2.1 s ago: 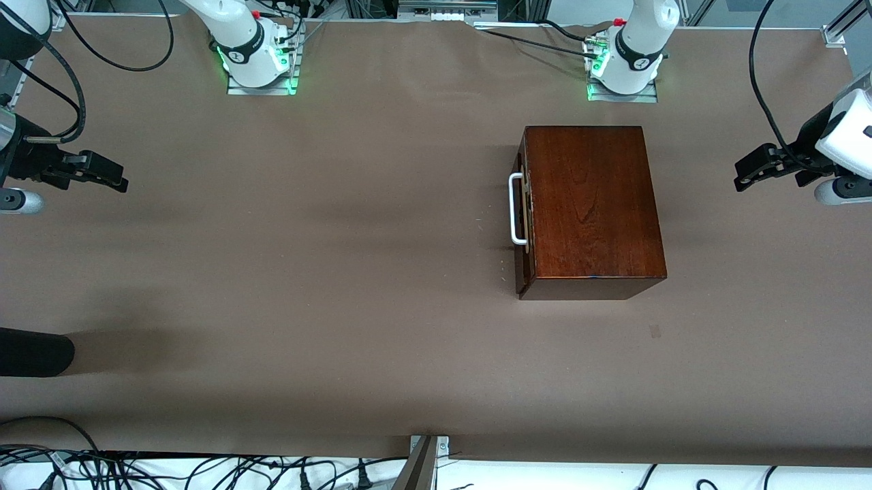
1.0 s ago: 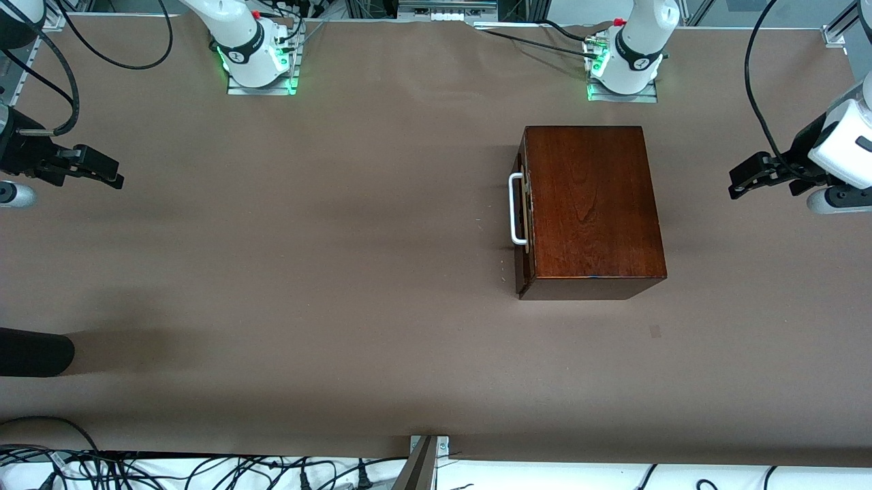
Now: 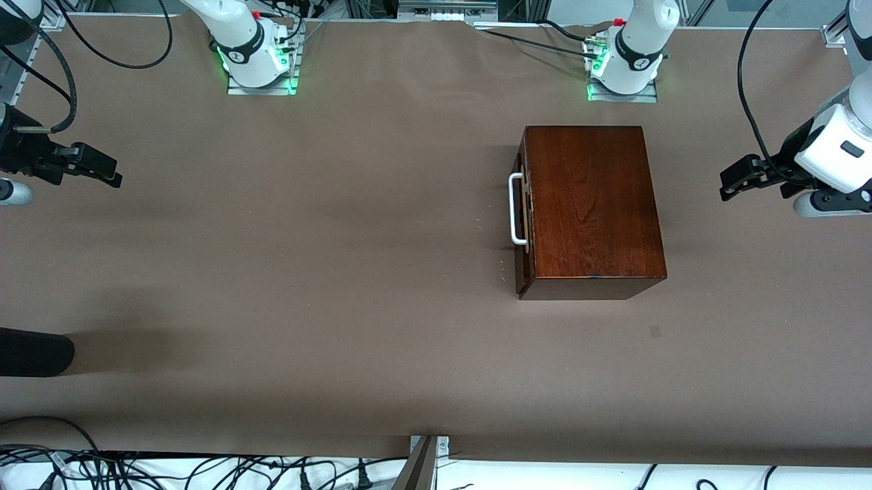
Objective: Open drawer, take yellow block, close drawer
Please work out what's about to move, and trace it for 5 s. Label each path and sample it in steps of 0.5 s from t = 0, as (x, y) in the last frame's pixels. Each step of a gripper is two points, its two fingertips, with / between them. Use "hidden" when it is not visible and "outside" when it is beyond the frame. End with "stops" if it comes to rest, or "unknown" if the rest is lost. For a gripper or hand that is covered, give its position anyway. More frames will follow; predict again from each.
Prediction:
robot's left gripper: (725, 195)/(781, 192) (726, 195)/(782, 192) (725, 195)/(782, 192) (696, 189)/(752, 190) (615, 182)/(668, 185) (517, 175)/(565, 178) (473, 177)/(514, 177) (471, 192)/(510, 191) (473, 203)/(512, 202) (476, 213)/(514, 212) (479, 219)/(517, 218)

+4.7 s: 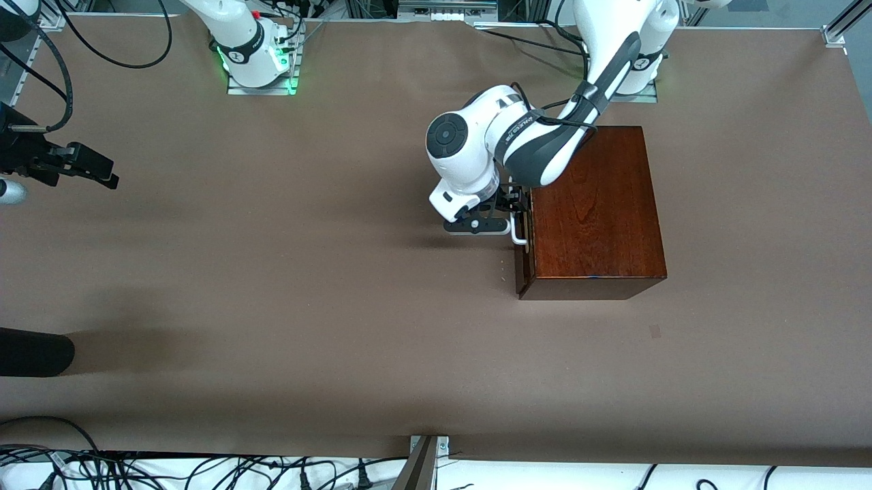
wooden drawer with white handle: (575, 210) (575, 210) (575, 210) (574, 210) (566, 210) (552, 210) (541, 210) (533, 210) (525, 210) (521, 210) (518, 210)
yellow block: hidden hidden hidden hidden hidden (523, 189) (519, 189) (511, 189) (504, 189) (499, 189) (496, 189)
robot's left gripper: (477, 214)/(515, 213) (481, 221)/(519, 220) (479, 221)/(516, 220) (475, 221)/(513, 218) (463, 222)/(501, 218) (446, 218)/(484, 214) (443, 217)/(480, 213) (432, 217)/(469, 212) (423, 217)/(461, 212) stops

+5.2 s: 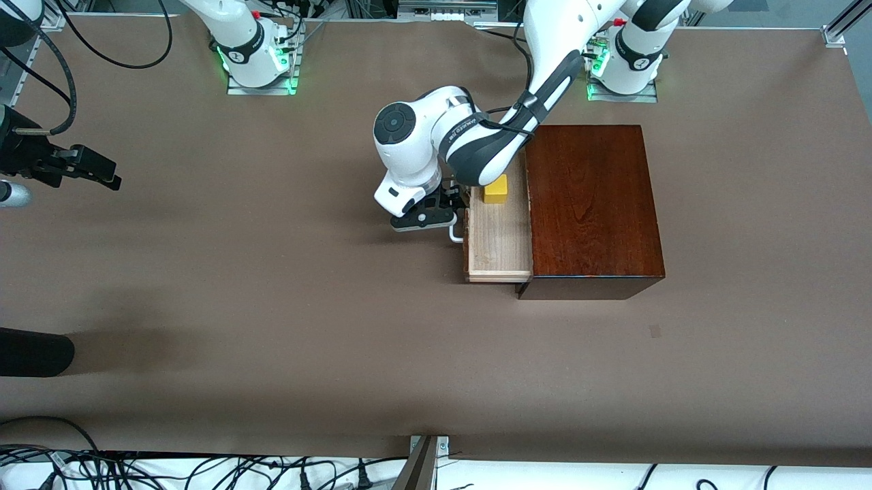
robot's left gripper: (416, 216)/(453, 212) (414, 216)/(451, 212) (404, 194)/(442, 190) (407, 181)/(448, 175) (453, 197)/(499, 186) (530, 200)/(582, 192) (600, 199)/(654, 193) (668, 198)/(722, 193) (667, 192)/(720, 187) (679, 192)/(730, 189) (686, 188)/(738, 185)
robot's right gripper: (62, 182)/(116, 185) (62, 182)/(116, 185) (62, 182)/(116, 185) (63, 181)/(116, 186) (73, 178)/(123, 189) (116, 171)/(162, 190) (185, 153)/(223, 181) (271, 127)/(299, 164) (370, 117)/(384, 158) (426, 112)/(432, 152) (457, 122)/(460, 160)

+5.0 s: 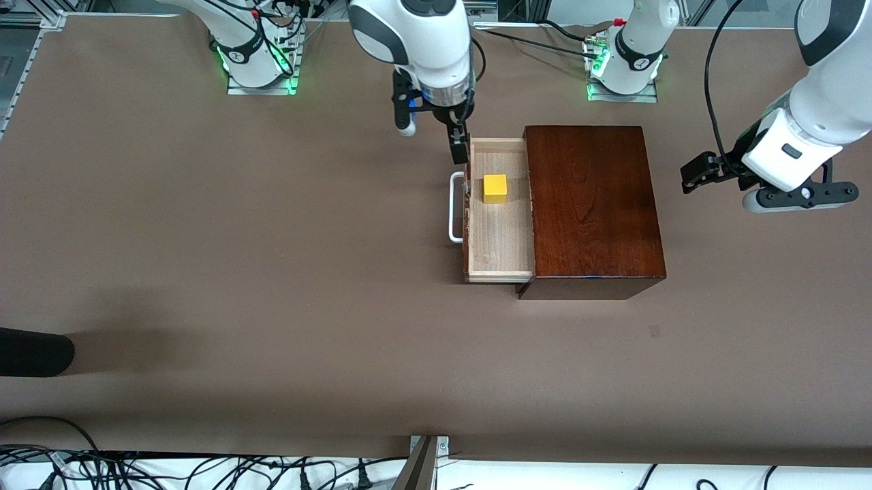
yellow block: (495, 189) (495, 189) (495, 192) (495, 195) (496, 197) (492, 191) (453, 183) (369, 199) (292, 216) (224, 232) (199, 239)
robot's left gripper: (686, 188)/(738, 185) (700, 184)/(754, 180) (709, 185)/(762, 181) (710, 185)/(764, 180) (711, 185)/(764, 180) (716, 184)/(770, 181) (723, 184)/(778, 183) (729, 185)/(785, 184) stops
robot's right gripper: (458, 122)/(461, 160) (477, 149)/(480, 186) (489, 171)/(491, 206) (493, 179)/(495, 213) (495, 190)/(497, 209) (493, 182)/(493, 203) (457, 169)/(462, 192) (353, 189)/(370, 210) (268, 211)/(291, 227) (204, 229)/(230, 237) (184, 241)/(209, 243)

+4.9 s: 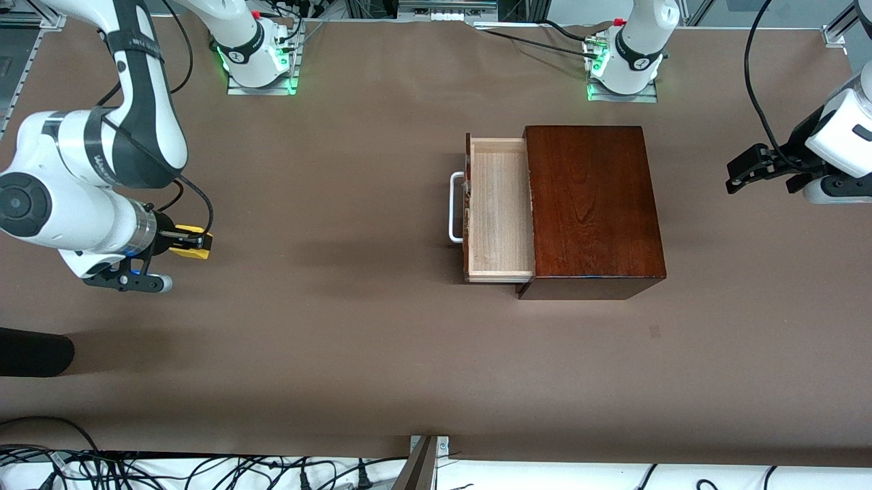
yellow block: (192, 242) (218, 231) (243, 211) stops
robot's left gripper: (730, 188)/(787, 187) (728, 194)/(784, 192) (722, 196)/(778, 195) (722, 197)/(778, 196) (717, 197)/(772, 194) (662, 188)/(714, 177) (577, 175)/(623, 155) (501, 165)/(538, 136) (449, 175)/(478, 142) (434, 194)/(455, 161) (433, 190)/(438, 183)
robot's right gripper: (181, 240)/(206, 244) (208, 229)/(230, 232) (233, 211)/(253, 212) (227, 212)/(261, 213) (197, 221)/(237, 221) (131, 200)/(177, 203) (90, 176)/(139, 181) stops

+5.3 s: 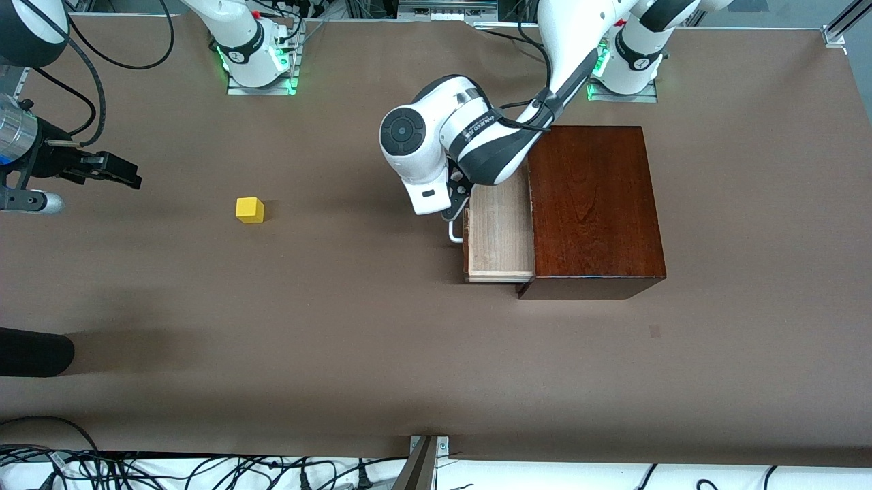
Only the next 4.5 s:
wooden drawer with white handle: (516, 210) (516, 210) (516, 210) (517, 210) (533, 210) (554, 210) (572, 210) stops
robot's left gripper: (439, 192)/(439, 191) (445, 199)/(445, 199) (452, 208)/(452, 208) (457, 210)/(457, 210) (471, 219)/(471, 218) (491, 223)/(491, 223) (516, 231)/(516, 230) (522, 233)/(522, 233) (512, 217)/(516, 210) (503, 207)/(529, 176)

